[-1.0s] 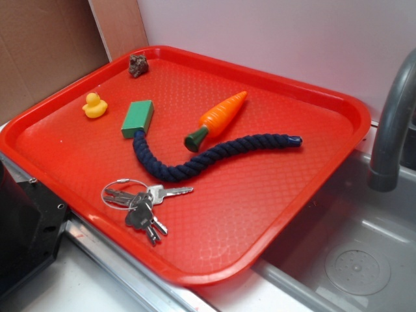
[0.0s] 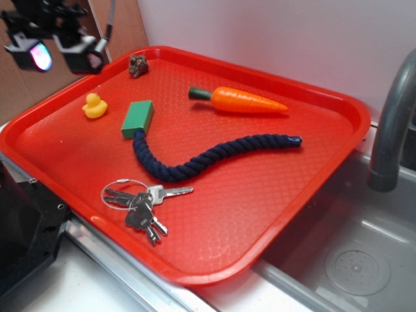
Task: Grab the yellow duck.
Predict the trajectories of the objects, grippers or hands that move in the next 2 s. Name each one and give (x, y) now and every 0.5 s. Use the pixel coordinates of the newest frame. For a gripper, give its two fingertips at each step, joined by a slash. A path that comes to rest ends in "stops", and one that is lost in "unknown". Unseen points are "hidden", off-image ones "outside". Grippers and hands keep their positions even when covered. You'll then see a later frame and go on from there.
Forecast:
yellow rubber duck: (95, 106) (95, 106) (95, 106) (83, 89) (72, 72)
orange toy carrot: (238, 101) (253, 86) (256, 83) stops
black robot gripper: (38, 69)/(79, 72) (52, 101)/(92, 109) (76, 112)/(111, 119) (66, 93)/(98, 100) (57, 75)/(84, 80)

